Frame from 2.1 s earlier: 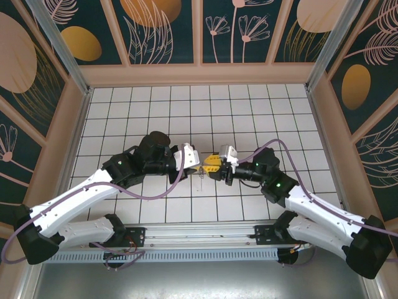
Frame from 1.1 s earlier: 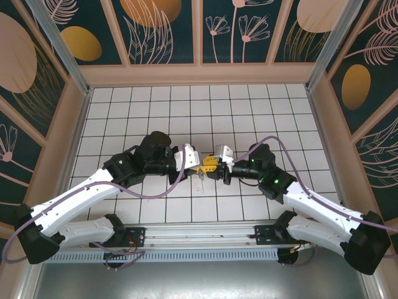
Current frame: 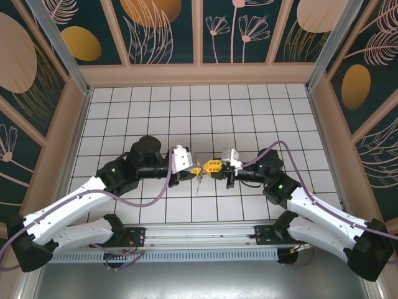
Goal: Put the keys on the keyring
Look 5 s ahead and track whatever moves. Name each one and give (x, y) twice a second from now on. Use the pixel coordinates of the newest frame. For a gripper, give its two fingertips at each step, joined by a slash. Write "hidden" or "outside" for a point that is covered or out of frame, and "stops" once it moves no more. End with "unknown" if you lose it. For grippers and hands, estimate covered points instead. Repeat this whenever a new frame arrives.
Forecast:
metal keyring holder with rings: (199, 180) (205, 181) (204, 182) (205, 182) (202, 177) (195, 171) (169, 157) (165, 154) (156, 159) (154, 161) (151, 161)
robot's left gripper: (200, 165)/(200, 169) (201, 163)/(202, 170) (203, 164)/(204, 170) (205, 167)/(205, 170) (203, 166)/(203, 166) (191, 157)/(191, 157) (162, 146)/(162, 146) (155, 145)/(155, 145) (146, 147)/(146, 147) (141, 150)/(141, 150) (140, 152)/(140, 152)
robot's right gripper: (204, 167)/(204, 167) (208, 168)/(208, 168) (209, 168)/(209, 168) (208, 168)/(208, 168) (209, 171)/(209, 161) (210, 142)/(217, 131) (199, 148)/(207, 143) (180, 157)/(188, 151) (174, 160)/(184, 153) (166, 164)/(176, 155) (166, 166)/(176, 156)

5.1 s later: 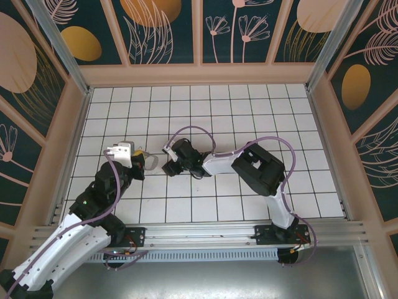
metal keyring holder with rings: (150, 161) (151, 162) (153, 162) (155, 162) (157, 162) stops
robot's left gripper: (140, 152)/(140, 152) (142, 152)/(142, 152) (144, 151)/(144, 151) (147, 152)/(147, 152) stops
robot's right gripper: (166, 166)/(176, 157) (172, 165)/(181, 156) (188, 161)/(197, 154) (189, 159)/(196, 155) (187, 159)/(192, 156) (188, 160)/(191, 158) (189, 161)/(190, 160) stops

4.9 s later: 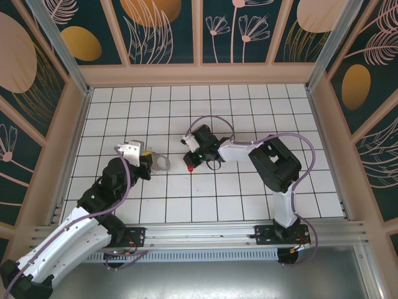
robot's right gripper: (186, 160)/(188, 159) (188, 160)/(188, 160) (193, 157)/(193, 157) (197, 166)/(197, 166) (198, 168)/(200, 165) (200, 172)/(203, 169) (200, 172)/(202, 170) (198, 171)/(199, 170) (198, 171)/(199, 170) (198, 170)/(198, 170) (200, 175)/(206, 168)

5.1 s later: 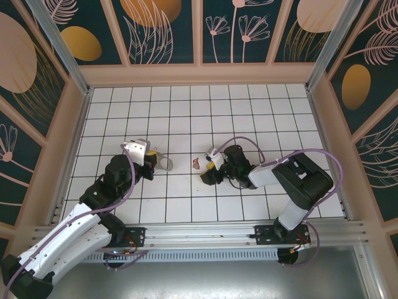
metal keyring holder with rings: (164, 163) (164, 162) (164, 162) (164, 161) (164, 161) (164, 161) (167, 162) (175, 168) (185, 176) stops
key with red tag: (196, 164) (196, 164) (196, 164) (195, 164) (193, 164) (193, 164) (197, 167) (199, 166) (201, 163) (193, 168) (187, 166)
robot's left gripper: (155, 152)/(155, 152) (155, 152)/(155, 152) (155, 151)/(155, 151) (155, 151)/(155, 151) (155, 150)/(155, 150) (155, 150)/(155, 150) (158, 152)/(158, 152) (173, 155)/(173, 155) (182, 163)/(182, 163) stops
robot's right gripper: (201, 175)/(207, 167) (202, 174)/(208, 166) (198, 170)/(202, 163) (198, 168)/(200, 165) (198, 166)/(198, 166) (198, 166)/(198, 166) (199, 166)/(199, 166) (202, 160)/(202, 160) (202, 159)/(202, 159) (192, 165)/(192, 165) (187, 163)/(187, 163)

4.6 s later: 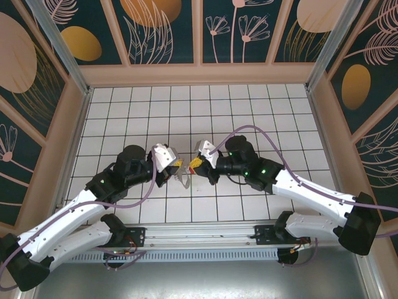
robot's left gripper: (180, 162)/(180, 162) (181, 163)/(181, 163) (180, 163)/(180, 163) (180, 163)/(180, 163) (180, 163)/(180, 163) (180, 163)/(180, 163) (179, 163)/(179, 163) (179, 163)/(179, 163) (179, 162)/(179, 162) (176, 156)/(176, 156) (175, 155)/(175, 155)
robot's right gripper: (191, 166)/(191, 166) (186, 161)/(186, 161) (184, 161)/(184, 161) (184, 158)/(184, 158) (185, 160)/(185, 160) (185, 161)/(185, 161) (186, 162)/(186, 162) (186, 163)/(186, 163) (186, 161)/(186, 161) stops

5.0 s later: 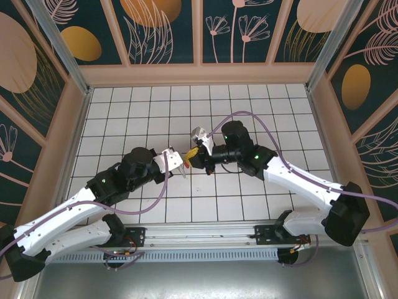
robot's right gripper: (185, 159)/(185, 159) (182, 156)/(182, 156) (180, 155)/(180, 155) (182, 153)/(182, 153) (182, 153)/(182, 153) (181, 156)/(181, 156) (181, 155)/(181, 155) (182, 154)/(182, 154) (182, 153)/(182, 153) (182, 151)/(182, 151) (186, 156)/(186, 156)

